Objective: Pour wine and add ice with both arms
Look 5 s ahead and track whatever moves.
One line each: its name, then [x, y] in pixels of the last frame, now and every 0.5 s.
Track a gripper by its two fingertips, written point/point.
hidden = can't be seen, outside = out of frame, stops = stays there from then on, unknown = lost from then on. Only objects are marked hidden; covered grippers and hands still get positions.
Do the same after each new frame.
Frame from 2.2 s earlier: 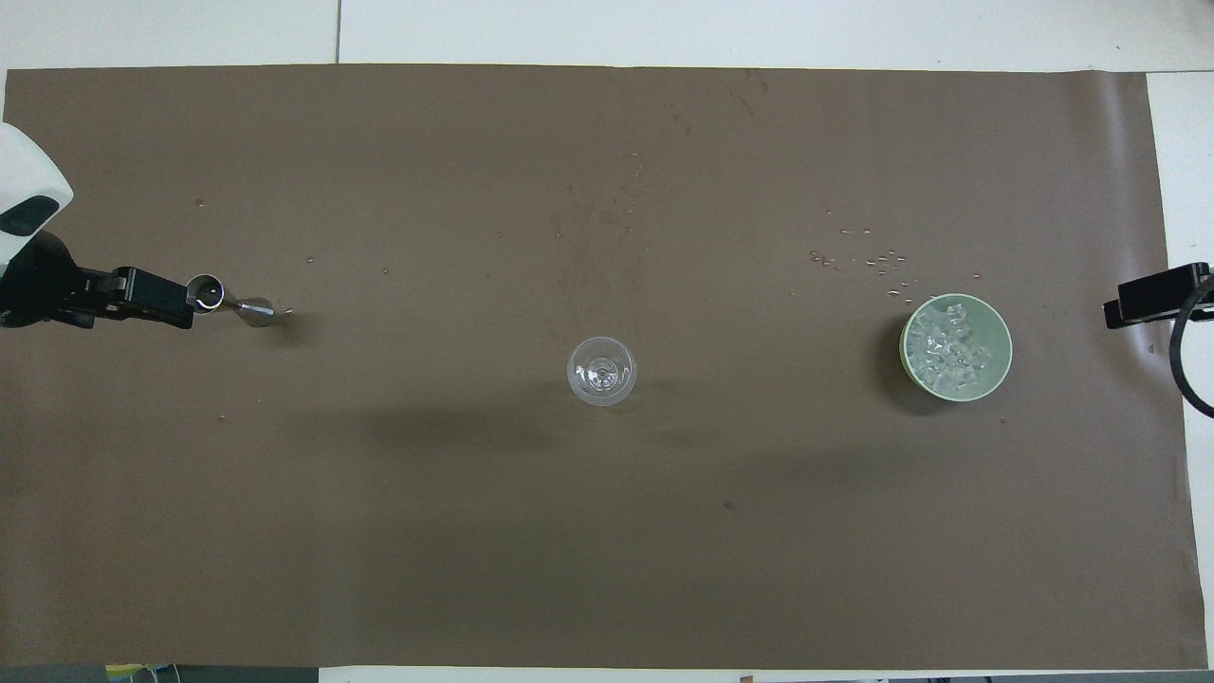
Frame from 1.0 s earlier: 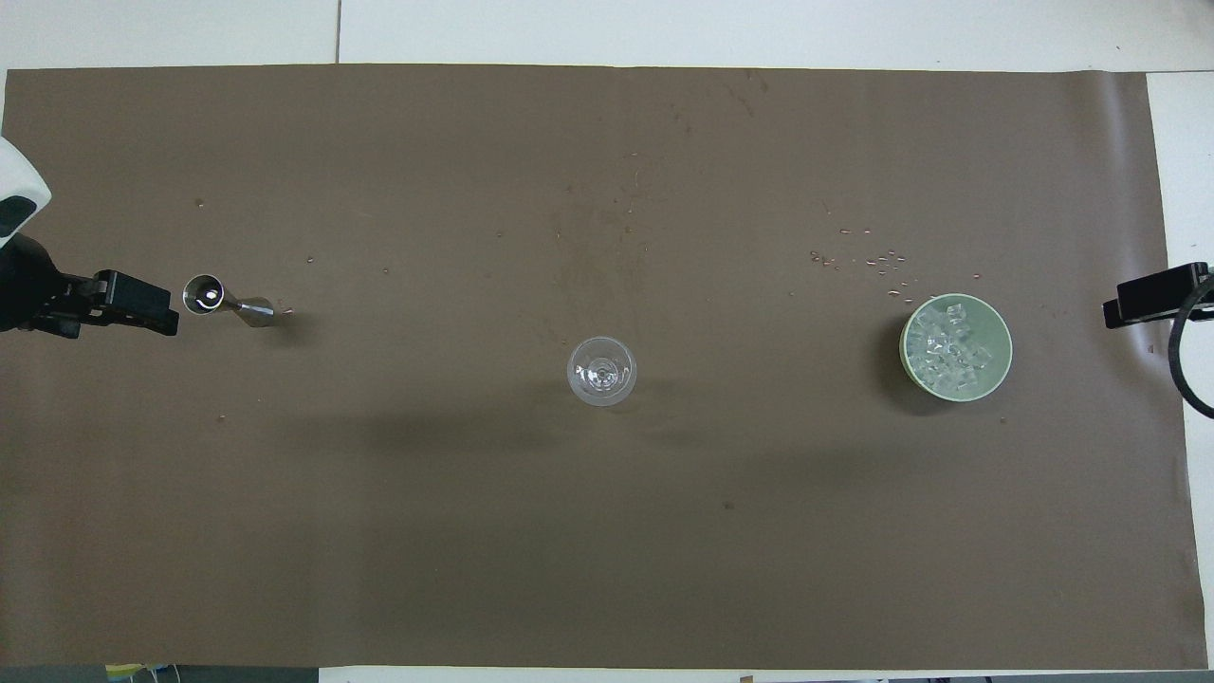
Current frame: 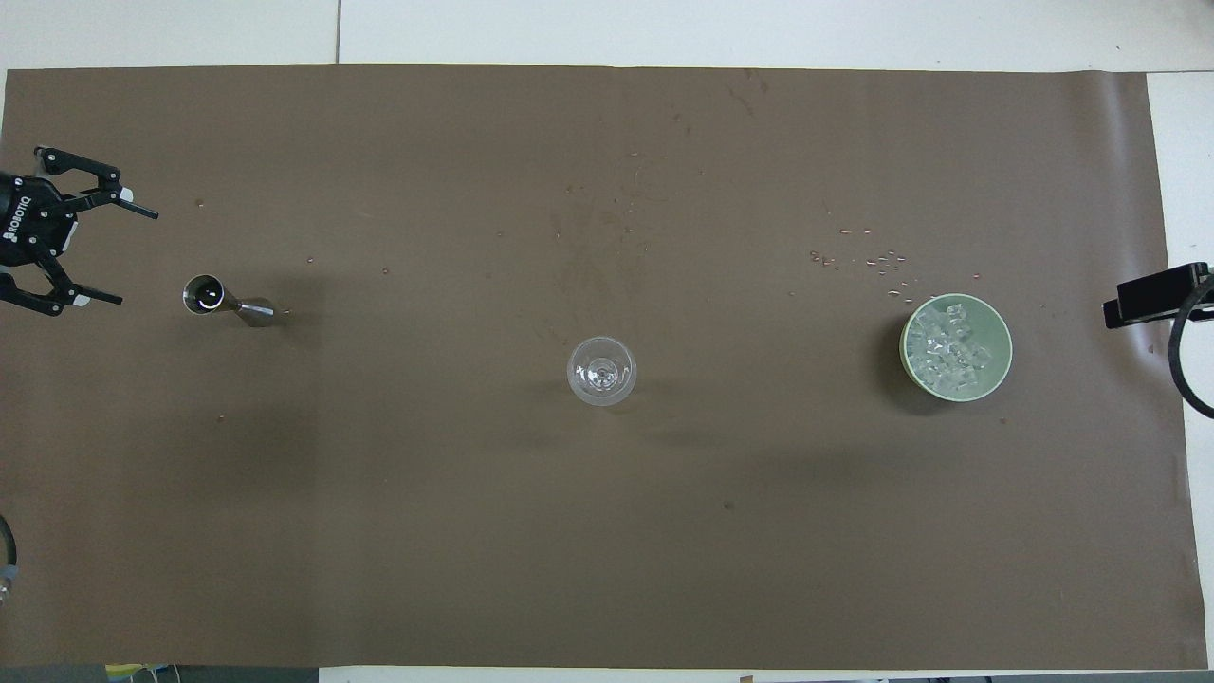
steel jigger: [226, 300] [226, 300] [226, 300] [226, 300] [226, 300] [226, 300] [226, 300] [229, 301] [205, 312] [242, 316] [313, 320]
robot's left gripper: [149, 218]/[115, 296] [153, 213]/[132, 288] [156, 236]/[152, 305] [176, 275]/[183, 342] [219, 277]/[230, 341] [228, 279]/[241, 337] [232, 281]/[245, 334] [244, 296]/[248, 310] [235, 306]/[238, 321] [258, 311]/[258, 329] [339, 319]/[336, 338]

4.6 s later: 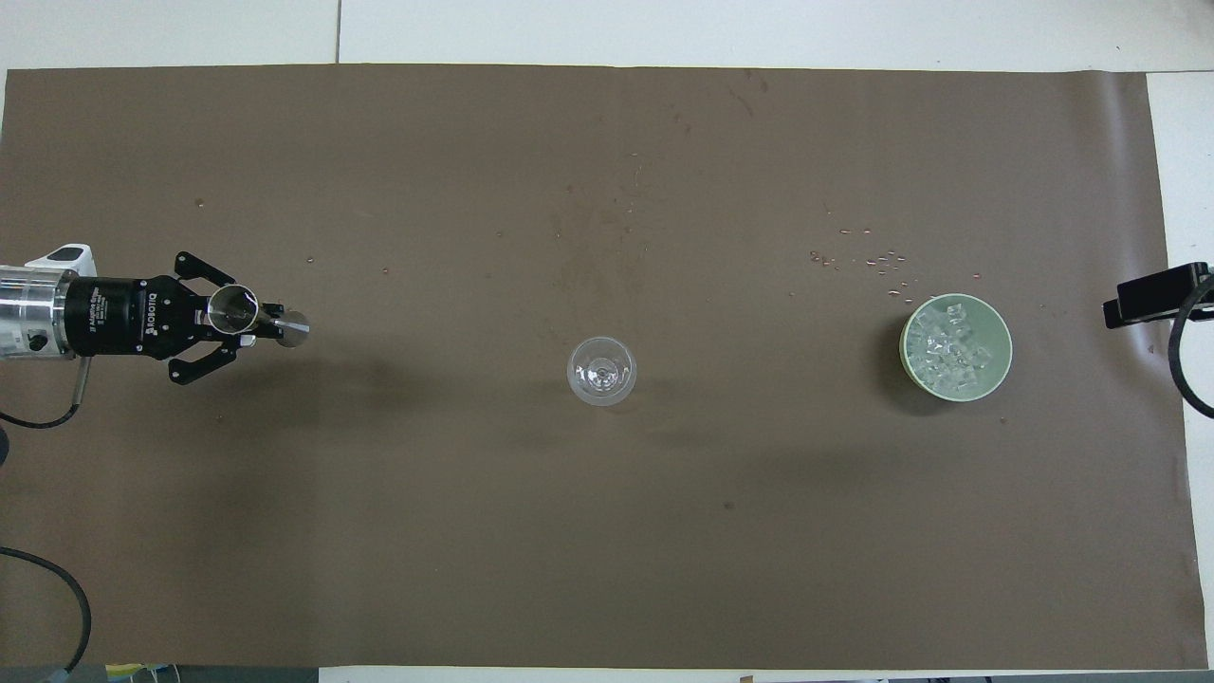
steel jigger: [256, 317] [329, 320] [444, 329] [516, 353] [537, 356] [548, 351] [557, 363] [554, 355] [560, 359] [567, 360] [577, 359]
robot's left gripper: [280, 311]/[279, 329] [354, 319]/[351, 338] [460, 317]/[458, 337] [511, 351]/[509, 370] [523, 352]/[521, 370] [527, 343]/[525, 361] [533, 351]/[530, 370] [526, 339]/[523, 357] stops

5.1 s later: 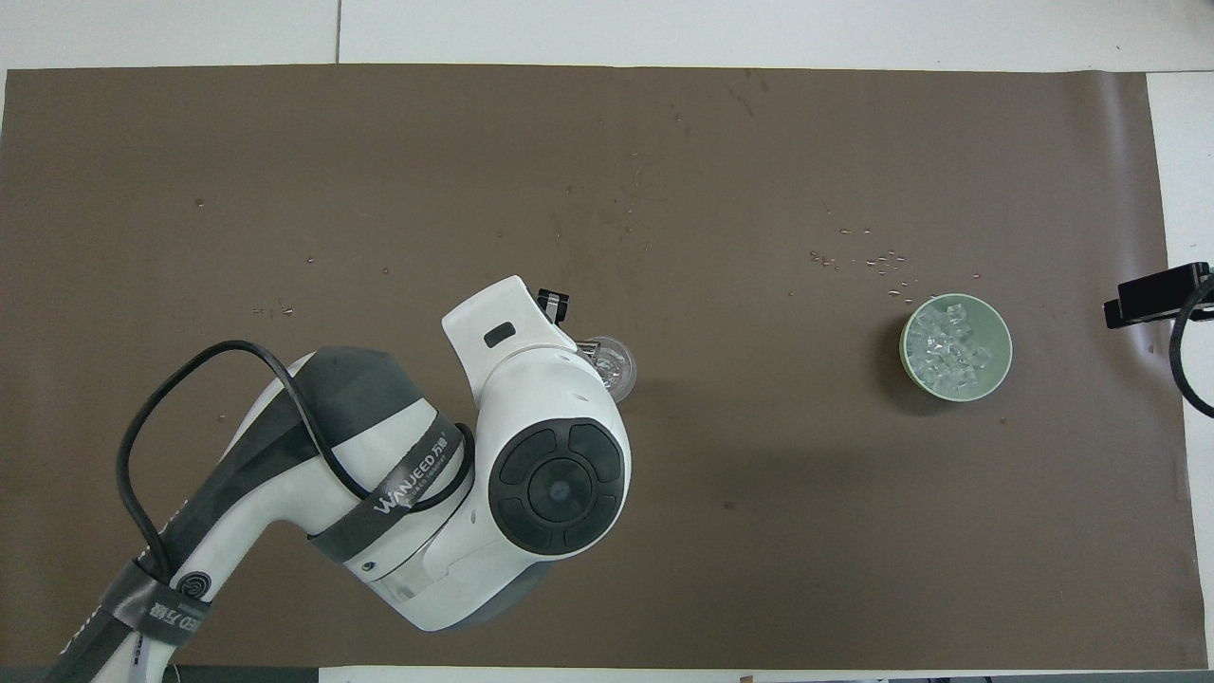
steel jigger: [579, 359] hidden [575, 357] [537, 334] [437, 293] [292, 282] [235, 276] [220, 264] [220, 271] [226, 292] [228, 295]
robot's left gripper: [534, 332]/[529, 350] [528, 340]/[523, 358] [530, 336]/[527, 355] [507, 317]/[506, 337] [425, 288]/[424, 307] [297, 276]/[299, 295] [250, 277]/[253, 292] [238, 260]/[242, 274] [237, 268]/[242, 282] [242, 286]/[247, 300] [223, 268]/[241, 327]
robot's right gripper: outside/[1111, 317] [1209, 314]/[1103, 318] [1173, 302]/[1069, 309] [1111, 304]/[1019, 310] [1056, 320]/[976, 324] [1003, 326]/[944, 329] [974, 335]/[923, 335] [961, 345]/[917, 345] stops

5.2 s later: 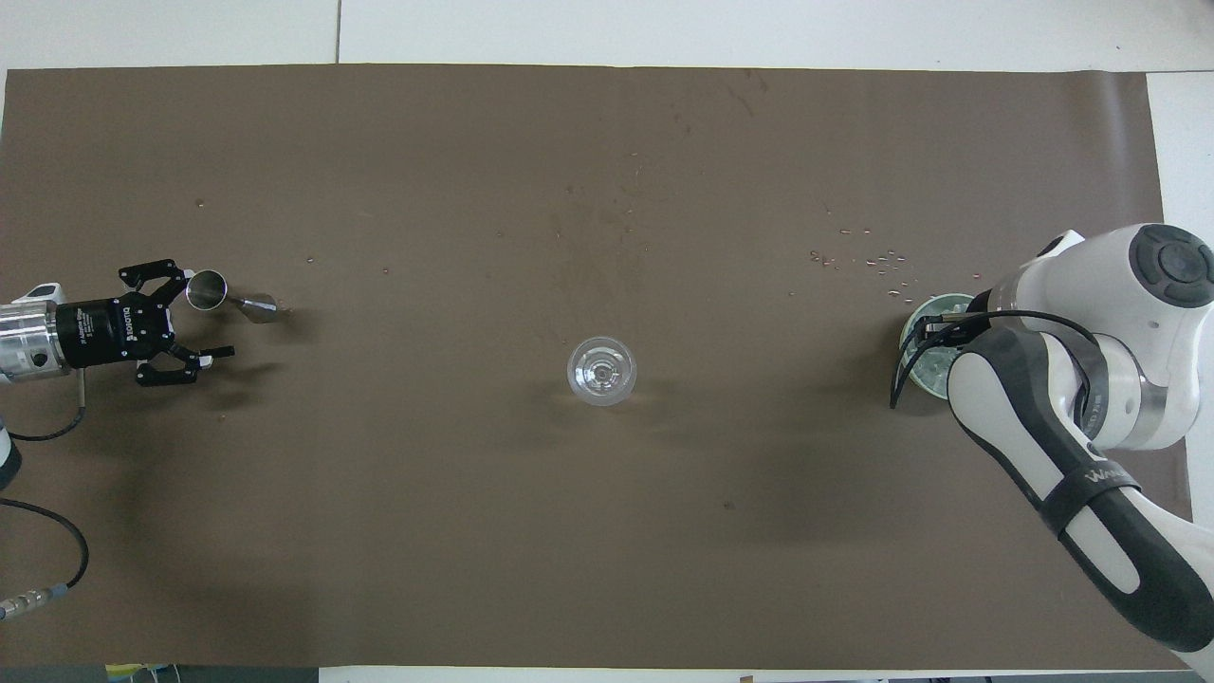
clear ice cube: hidden hidden hidden hidden [753, 277] hidden hidden hidden hidden [601, 372] [601, 372]
robot's left gripper: [218, 280]/[231, 344] [167, 268]/[163, 338] [148, 236]/[109, 307] [141, 246]/[70, 294] [113, 264]/[26, 281] [133, 294]/[38, 301] [150, 316]/[55, 318] [147, 313]/[52, 310] [134, 305]/[36, 302] [145, 309]/[48, 308] [145, 309]/[47, 309]
robot's right gripper: [955, 342]/[920, 342] [951, 343]/[923, 343] [944, 343]/[928, 343] [941, 321]/[924, 322] [832, 305]/[812, 304] [661, 329]/[640, 328] [609, 363]/[589, 364] [606, 379]/[586, 381] [614, 373]/[576, 376] [639, 341]/[597, 343] [843, 287]/[746, 286]

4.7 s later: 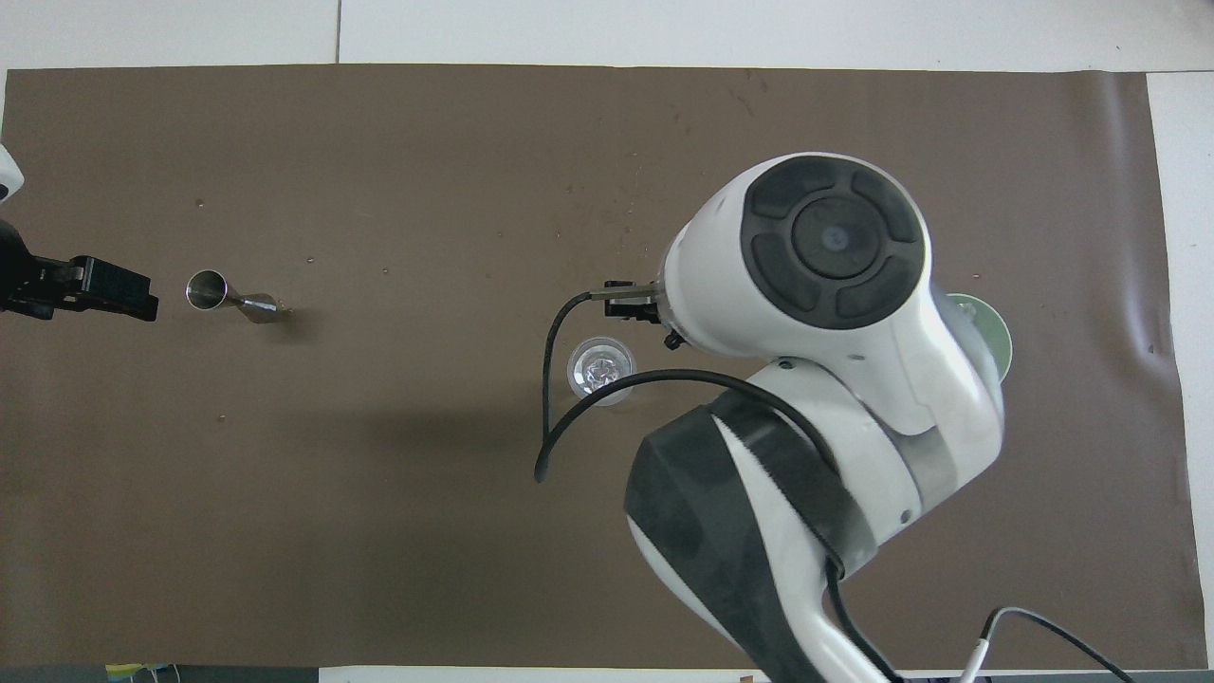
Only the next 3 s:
robot's right gripper: [707, 309]/[647, 309] [959, 294]/[853, 297] [1133, 286]/[1027, 286] outside/[1141, 303] outside/[1152, 318] outside/[1127, 312] outside/[1128, 313]

